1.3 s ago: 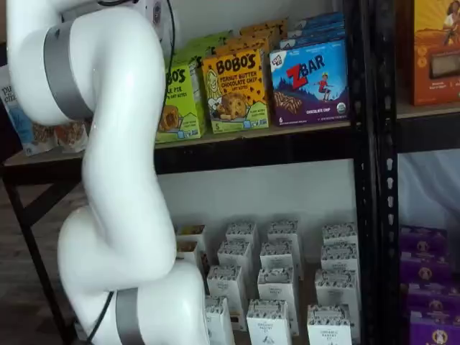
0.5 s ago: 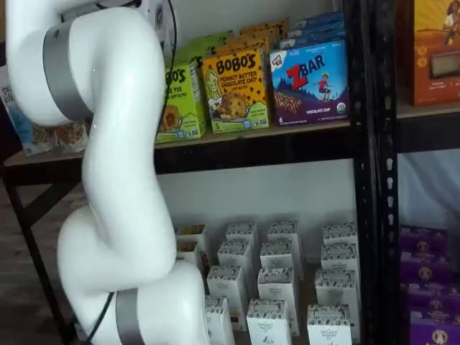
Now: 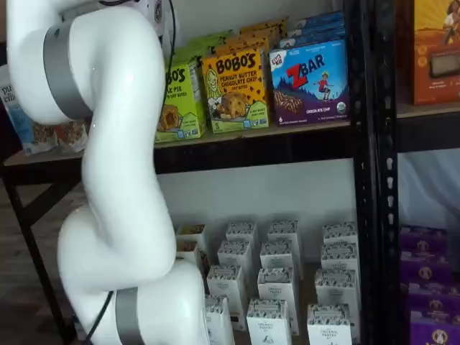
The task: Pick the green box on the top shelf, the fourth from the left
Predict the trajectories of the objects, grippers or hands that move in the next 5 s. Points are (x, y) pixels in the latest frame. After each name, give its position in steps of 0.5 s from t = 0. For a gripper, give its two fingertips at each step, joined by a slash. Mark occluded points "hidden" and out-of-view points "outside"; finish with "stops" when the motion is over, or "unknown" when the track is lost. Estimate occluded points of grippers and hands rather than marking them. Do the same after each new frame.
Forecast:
robot gripper: (142, 78)/(160, 70) (146, 77)/(165, 69) (151, 76)/(169, 67) (155, 75)/(174, 66) (158, 77)/(177, 68) (161, 79)/(179, 71) (164, 82)/(182, 73) (168, 84)/(185, 76) (171, 86)/(184, 78) (174, 88)/(184, 81) (176, 89)/(183, 83)

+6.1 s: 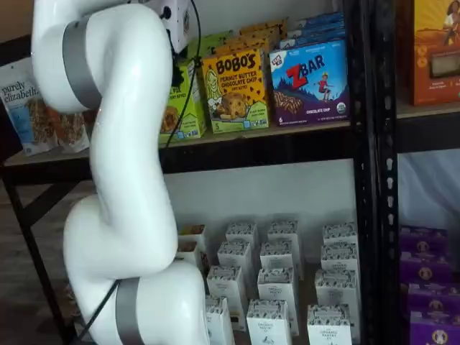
green Bobo's apple pie box: (172, 103) (172, 103) (172, 103) (172, 102) (170, 102) (166, 102) (162, 103) (162, 106) (162, 110) (164, 115) (167, 121)
robot gripper: (176, 88)/(183, 82) (176, 87)/(183, 81) (176, 86)/(183, 80) (175, 85)/(182, 79) (174, 84)/(180, 78) (170, 83)/(177, 78) (166, 83)/(173, 77) (165, 85)/(172, 80) (165, 89)/(172, 83) (168, 95)/(175, 89) (171, 101)/(179, 94)

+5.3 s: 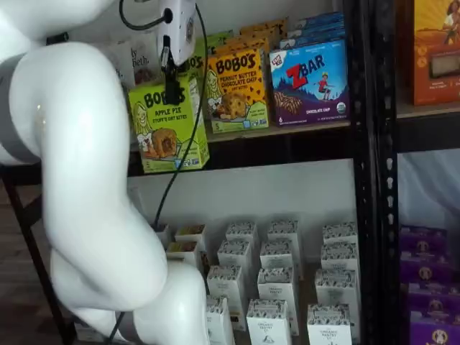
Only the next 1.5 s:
green Bobo's apple pie box: (169, 124) (171, 130) (174, 135) (175, 139)
robot gripper: (173, 105)/(180, 98) (176, 111)/(183, 104) (179, 117)/(185, 109) (180, 121)/(187, 113)

